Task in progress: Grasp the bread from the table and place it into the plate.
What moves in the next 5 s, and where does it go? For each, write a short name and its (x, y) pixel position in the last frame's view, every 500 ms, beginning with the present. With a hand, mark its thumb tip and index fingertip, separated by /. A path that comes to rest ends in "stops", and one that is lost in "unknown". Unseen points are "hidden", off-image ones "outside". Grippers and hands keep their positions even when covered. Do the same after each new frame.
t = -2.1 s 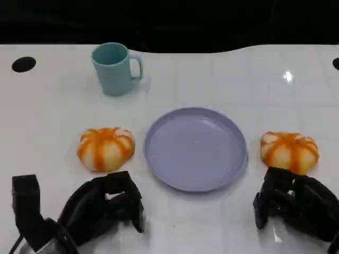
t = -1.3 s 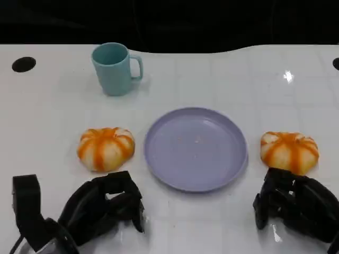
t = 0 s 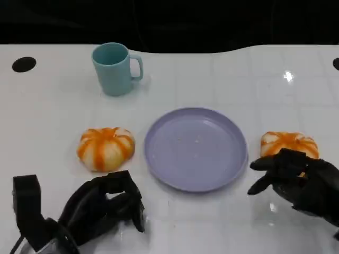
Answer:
right robot hand: (248, 193)/(250, 166) (274, 188)/(260, 137) (276, 183)/(271, 120) (277, 187)/(269, 124) (281, 193)/(268, 133) (283, 187)/(268, 128) (287, 184)/(271, 127) (289, 184)/(275, 127) (284, 184)/(273, 126) (280, 188)/(269, 129) (279, 186)/(268, 139)

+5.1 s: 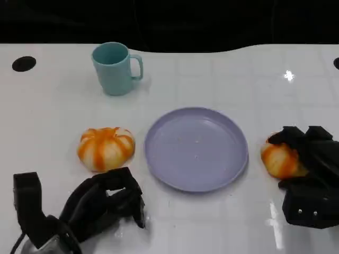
orange-striped bread bun: (288, 156) (289, 157) (289, 158) (283, 155) (266, 148) (245, 144) (224, 140) (217, 148) (209, 153) (218, 158) (218, 161)
purple plate: (196, 149) (196, 149) (196, 149) (196, 149) (196, 149) (196, 149) (196, 149) (196, 149) (196, 149) (199, 152) (201, 154)
right robot hand: (279, 185)/(268, 141) (277, 182)/(269, 146) (276, 180)/(270, 151) (269, 176)/(265, 152) (253, 170)/(248, 146) (233, 166)/(227, 142) (213, 162)/(206, 138) (212, 166)/(200, 128) (215, 161)/(199, 114) (223, 168)/(210, 131) (237, 177)/(227, 144)

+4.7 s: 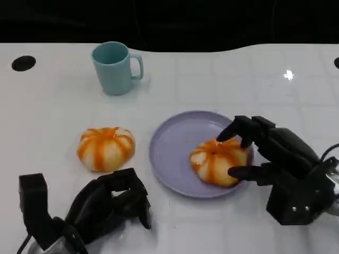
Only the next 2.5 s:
right robot hand: (228, 171)/(217, 140) (243, 181)/(234, 147) (252, 197)/(252, 183) (257, 210)/(261, 209) (257, 216)/(256, 215) (258, 217)/(255, 217)

